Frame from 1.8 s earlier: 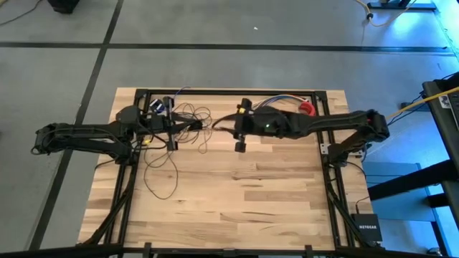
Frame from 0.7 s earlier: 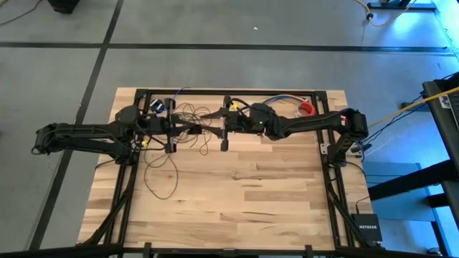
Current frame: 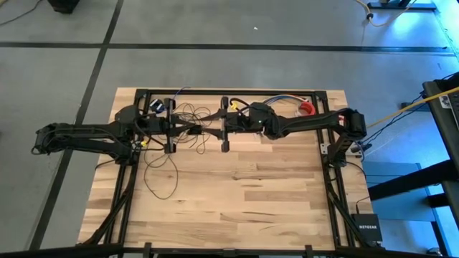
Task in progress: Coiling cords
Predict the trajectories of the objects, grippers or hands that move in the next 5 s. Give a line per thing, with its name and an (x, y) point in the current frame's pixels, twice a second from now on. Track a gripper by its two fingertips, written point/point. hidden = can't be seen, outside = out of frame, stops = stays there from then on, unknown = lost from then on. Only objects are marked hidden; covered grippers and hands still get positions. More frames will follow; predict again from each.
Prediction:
robot's left gripper: (195, 124)/(195, 125) (198, 124)/(198, 124) (197, 126)/(197, 126) (198, 121)/(198, 122) (196, 110)/(198, 118) (213, 121)/(214, 128) (214, 120)/(214, 127) (219, 120)/(219, 127) (219, 121)/(219, 126) (210, 116)/(210, 116) (193, 138)/(193, 139)
robot's right gripper: (199, 128)/(199, 120) (198, 128)/(198, 121) (198, 126)/(198, 123) (199, 121)/(199, 121) (216, 96)/(216, 95) (220, 92)/(220, 92) (220, 94)/(220, 94) (219, 94)/(220, 94) (218, 97)/(218, 96) (227, 87)/(227, 86) (236, 84)/(236, 84)

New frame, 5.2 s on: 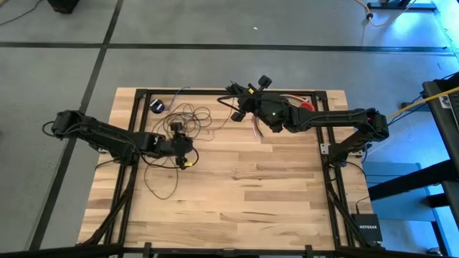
robot's left gripper: (192, 138)/(193, 140) (189, 135)/(190, 144) (208, 127)/(210, 137) (211, 121)/(213, 131) (211, 122)/(213, 132) (211, 122)/(213, 132) (211, 123)/(213, 133) (211, 117)/(213, 127) (213, 121)/(213, 130) (213, 121)/(213, 130) (220, 124)/(221, 133)
robot's right gripper: (235, 85)/(235, 84) (234, 87)/(235, 86) (228, 95)/(228, 94) (219, 105)/(220, 105) (216, 106)/(216, 105) (212, 106)/(212, 105) (225, 96)/(225, 96) (221, 91)/(221, 91) (222, 87)/(222, 87) (220, 92)/(220, 92) (221, 87)/(221, 87)

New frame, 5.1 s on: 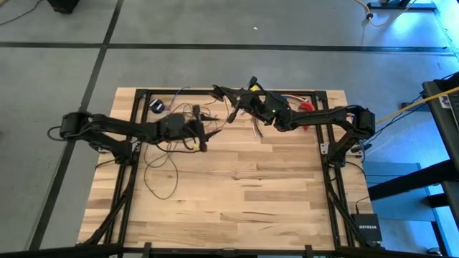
robot's left gripper: (220, 121)/(221, 130) (223, 116)/(225, 124) (221, 115)/(221, 116) (205, 97)/(205, 98) (187, 85)/(187, 85) (195, 92)/(195, 92) (193, 88)/(194, 88) (205, 101)/(205, 101) (208, 104)/(209, 105) (210, 111)/(213, 119) (216, 115)/(218, 122)
robot's right gripper: (221, 88)/(221, 87) (221, 87)/(221, 87) (221, 89)/(221, 88) (218, 94)/(218, 94) (218, 95)/(218, 95) (215, 99)/(216, 98) (209, 96)/(209, 95) (208, 92)/(209, 91) stops

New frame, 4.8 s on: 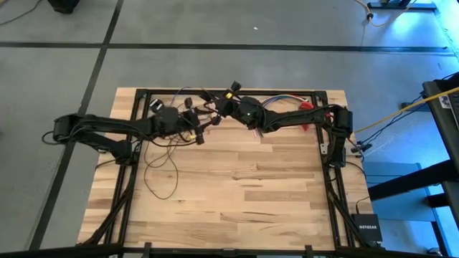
robot's left gripper: (214, 115)/(216, 122) (215, 116)/(217, 123) (211, 121)/(213, 128) (213, 124)/(214, 131) (212, 125)/(213, 132) (197, 122)/(198, 128) (200, 121)/(201, 128) (201, 113)/(203, 122) (206, 119)/(206, 120) (214, 120)/(214, 120) (215, 118)/(215, 118)

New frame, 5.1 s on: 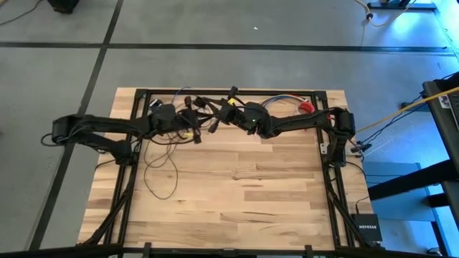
robot's left gripper: (215, 118)/(215, 118) (214, 113)/(214, 113) (211, 113)/(212, 113) (211, 113)/(211, 113) (201, 105)/(203, 110) (195, 122)/(197, 128) (207, 130)/(208, 137) (221, 126)/(222, 132) (220, 121)/(222, 126) (210, 117)/(210, 117) (183, 95)/(183, 95)
robot's right gripper: (203, 97)/(203, 97) (201, 99)/(201, 99) (203, 98)/(203, 97) (209, 101)/(209, 101) (210, 105)/(210, 104) stops

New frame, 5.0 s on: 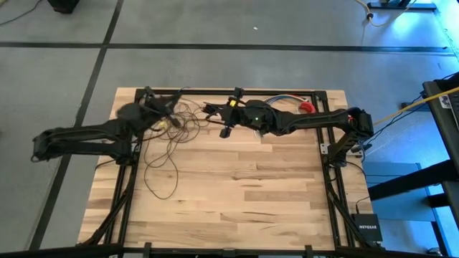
robot's left gripper: (183, 95)/(183, 95) (184, 93)/(184, 93) (210, 107)/(210, 108) (219, 117)/(219, 117) (210, 110)/(210, 110) (216, 118)/(216, 119) (208, 117)/(211, 126) (195, 116)/(199, 126) (194, 120)/(198, 129) (190, 115)/(195, 123) (195, 115)/(199, 124)
robot's right gripper: (211, 105)/(211, 105) (210, 104)/(210, 104) (212, 98)/(212, 98) stops

